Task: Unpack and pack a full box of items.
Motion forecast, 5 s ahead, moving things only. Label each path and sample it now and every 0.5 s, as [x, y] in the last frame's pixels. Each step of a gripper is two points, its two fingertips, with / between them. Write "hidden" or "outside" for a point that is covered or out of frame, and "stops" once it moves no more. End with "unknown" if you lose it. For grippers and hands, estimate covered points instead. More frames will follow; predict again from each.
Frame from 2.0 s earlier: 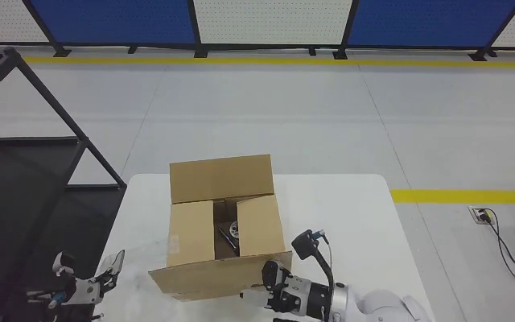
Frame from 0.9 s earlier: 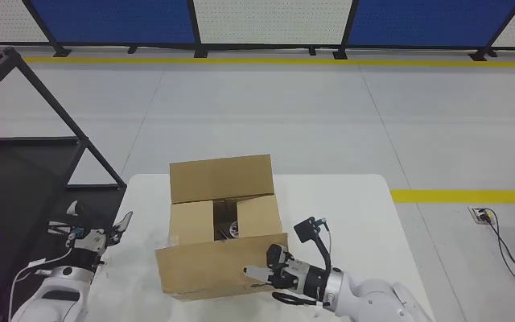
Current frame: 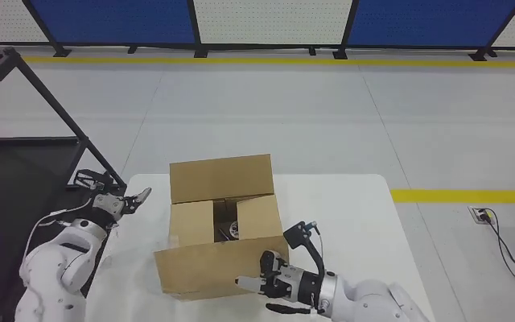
brown cardboard box: [224, 233] [224, 233] [223, 233] [224, 238] [224, 244] stops
robot's left gripper: [104, 174]/[153, 191] [127, 161]/[169, 179] [142, 154]/[180, 175] [151, 168]/[183, 200] [159, 191]/[188, 232] [152, 192]/[181, 235] [141, 176]/[182, 206] [152, 185]/[190, 219] [151, 188]/[188, 222] [129, 183]/[171, 207] [125, 192]/[167, 212]
robot's right gripper: [236, 282]/[263, 260] [238, 287]/[264, 264] [241, 274]/[267, 260] [244, 245]/[271, 249] [245, 236]/[266, 239] [241, 229]/[262, 235] [239, 231]/[260, 235] [244, 219]/[263, 227] [252, 210]/[268, 222] [254, 202]/[270, 219] [254, 205]/[270, 221]

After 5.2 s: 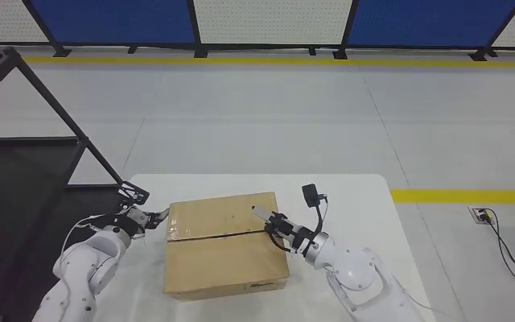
brown cardboard box: [226, 246] [230, 246] [237, 247] [249, 250] [257, 249] stops
clear tape strip: [135, 252] [140, 247] [146, 248] [156, 251] [163, 247] stops
robot's left gripper: [131, 190]/[172, 211] [146, 185]/[184, 211] [154, 188]/[191, 217] [166, 189]/[201, 220] [176, 183]/[210, 216] [180, 184]/[213, 217] [167, 179]/[203, 208] [113, 174]/[160, 186] [104, 178]/[149, 192] [104, 179]/[150, 192] [107, 197]/[150, 216]
robot's right gripper: [253, 206]/[269, 221] [256, 207]/[271, 222] [259, 211]/[273, 225] [274, 214]/[285, 229] [279, 216]/[292, 230] [278, 219]/[290, 231] [293, 204]/[301, 227] [289, 206]/[298, 229] [284, 208]/[294, 231] stops

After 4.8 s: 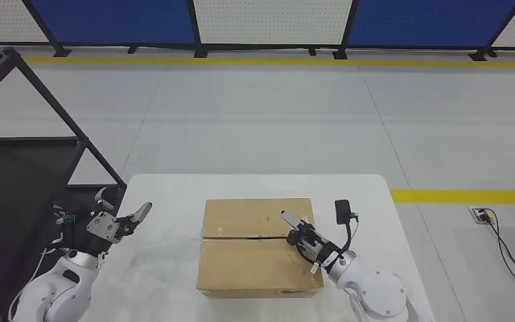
robot's left gripper: [109, 189]/[152, 205] [106, 199]/[149, 220] [106, 199]/[149, 220] [107, 201]/[149, 221] [116, 243]/[162, 273] [133, 244]/[178, 266] [129, 256]/[161, 282] [141, 265]/[162, 290] [171, 281]/[156, 271] [178, 263]/[158, 242] [166, 249]/[142, 232]
robot's right gripper: [283, 210]/[292, 232] [284, 208]/[292, 231] [299, 206]/[303, 230] [303, 206]/[306, 232] stops

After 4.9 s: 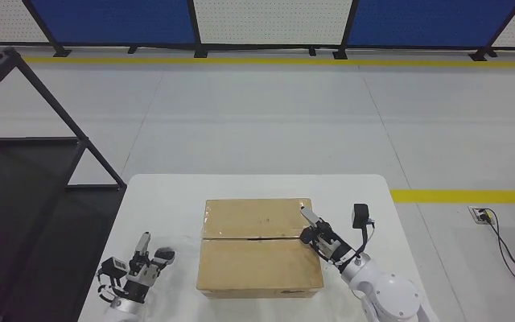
clear tape strip: [165, 246] [165, 246] [165, 246] [164, 243] [162, 236] [158, 231] [158, 225] [164, 219] [173, 214] [184, 212] [196, 213]
robot's left gripper: [169, 250]/[145, 233] [165, 249]/[141, 234] [182, 261]/[163, 243] [176, 244]/[153, 229] [165, 228]/[137, 220] [146, 222]/[107, 221] [147, 212]/[103, 211] [158, 204]/[111, 205] [175, 202]/[131, 203] [195, 203]/[155, 203] [213, 205]/[179, 204]

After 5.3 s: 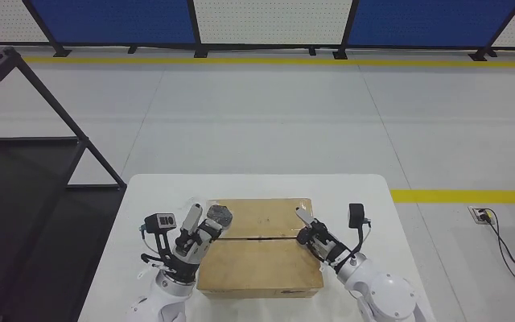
clear tape strip: [204, 214] [216, 219] [228, 223] [245, 223] [252, 219] [252, 216] [251, 215] [250, 214] [251, 215] [252, 215] [255, 223]
robot's left gripper: [225, 208]/[195, 206] [233, 212]/[207, 208] [245, 215]/[225, 208] [260, 218]/[247, 209] [270, 218]/[260, 208] [262, 220]/[242, 216] [199, 211]/[149, 217] [145, 223]/[104, 214] [176, 238]/[147, 218] [195, 232]/[178, 210] [201, 233]/[190, 211]
robot's right gripper: [298, 207]/[302, 232] [296, 208]/[301, 234] [294, 206]/[299, 232] [306, 205]/[307, 233] [309, 208]/[309, 236] [306, 206]/[307, 233] [301, 207]/[304, 232] [295, 206]/[300, 230] [292, 207]/[298, 231] stops

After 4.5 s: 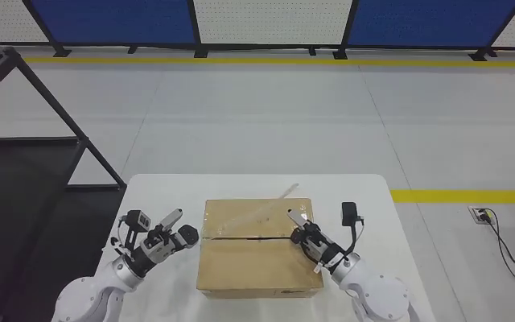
clear tape strip: [252, 215] [255, 223] [258, 232] [258, 233] [258, 233] [258, 233] [259, 234] stops
robot's left gripper: [195, 232]/[178, 210] [201, 233]/[190, 211] [202, 233]/[192, 210] [202, 233]/[191, 210] [203, 232]/[192, 209] [204, 232]/[194, 209] stops
robot's right gripper: [290, 209]/[296, 231] [289, 209]/[296, 230] [295, 207]/[300, 229] [304, 204]/[308, 230] [304, 216]/[304, 217] [303, 219]/[303, 220] [306, 221]/[306, 222] [311, 226]/[311, 226] [311, 218]/[318, 240] [324, 211]/[326, 234] [304, 206]/[307, 228]

